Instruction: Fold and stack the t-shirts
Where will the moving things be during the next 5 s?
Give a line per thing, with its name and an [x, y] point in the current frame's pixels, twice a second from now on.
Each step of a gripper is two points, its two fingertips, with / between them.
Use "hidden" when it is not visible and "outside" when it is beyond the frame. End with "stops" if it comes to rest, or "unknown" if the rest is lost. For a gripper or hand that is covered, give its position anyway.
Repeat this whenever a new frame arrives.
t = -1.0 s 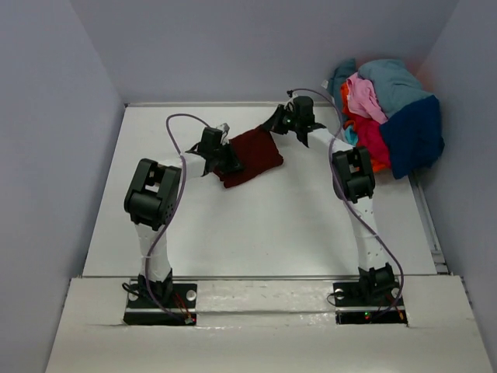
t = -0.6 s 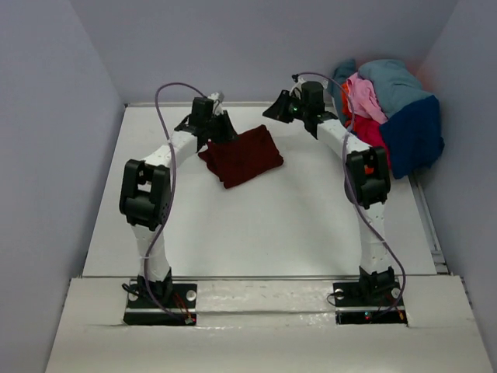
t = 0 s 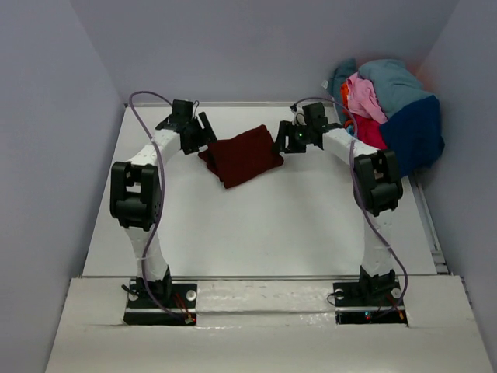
folded maroon t-shirt: [243, 156] [244, 156] [245, 155] [245, 156] [246, 158] [247, 160] [247, 160] [247, 160] [247, 160] [225, 143] [158, 128]
robot's left gripper: [199, 148]/[216, 140] [197, 156]/[215, 146] [212, 149]/[214, 148] [213, 153]/[214, 152] [213, 152]/[213, 152] [210, 141]/[223, 139] [194, 131]/[215, 127] [203, 164]/[222, 158] [218, 162]/[228, 159] [216, 145]/[216, 145] [140, 127]/[140, 127]
robot's right gripper: [271, 151]/[283, 152] [274, 159]/[284, 160] [274, 159]/[283, 159] [275, 162]/[283, 162] [278, 166]/[280, 167] [274, 172]/[283, 175] [278, 142]/[296, 145] [283, 157]/[302, 161] [300, 166]/[322, 171] [311, 165]/[333, 171] [313, 170]/[335, 177]

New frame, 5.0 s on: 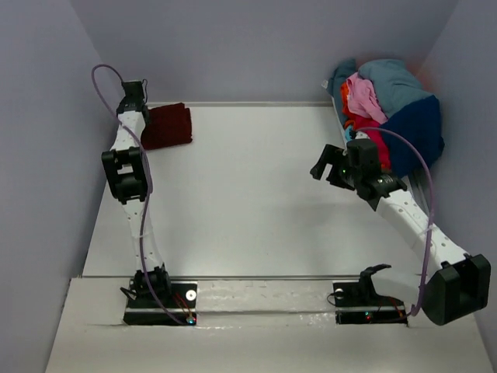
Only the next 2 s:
folded maroon t-shirt: [159, 127] [148, 128] stops
robot's left gripper: [137, 126]/[137, 126] [109, 130]/[132, 129] [128, 61]/[159, 57] [155, 168]/[180, 161] [156, 170]/[180, 162]
robot's right gripper: [312, 170]/[334, 177] [304, 169]/[326, 176] [308, 142]/[331, 145] [321, 171]/[342, 170] [334, 169]/[359, 173]

